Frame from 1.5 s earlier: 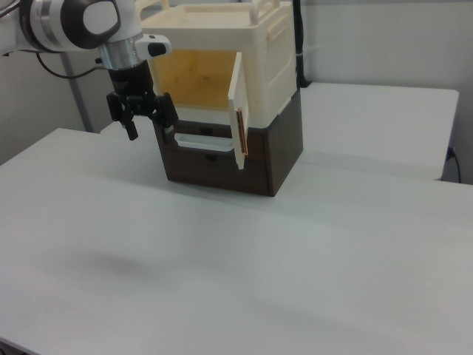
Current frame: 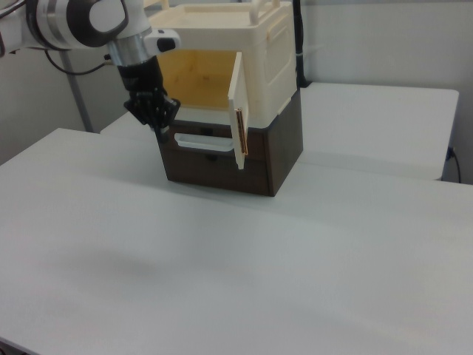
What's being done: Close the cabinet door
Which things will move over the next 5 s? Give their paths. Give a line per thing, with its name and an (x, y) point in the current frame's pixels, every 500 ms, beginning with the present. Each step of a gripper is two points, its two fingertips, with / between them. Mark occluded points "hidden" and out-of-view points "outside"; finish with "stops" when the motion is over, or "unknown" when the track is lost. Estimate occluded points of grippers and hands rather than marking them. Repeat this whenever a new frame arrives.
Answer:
cream cabinet door with copper handle: (239, 109) (239, 109) (239, 109) (239, 109) (231, 103) (217, 93) (203, 83) (199, 80) stops
gripper: (164, 143)/(163, 143) (194, 96)/(193, 96) (244, 69)/(243, 69) (261, 81)/(261, 81) (224, 87)/(224, 87) (191, 79)/(191, 78) (199, 66)/(199, 66) (196, 94)/(196, 94) (176, 129)/(176, 129) (167, 141)/(150, 140) (174, 139)/(141, 136)

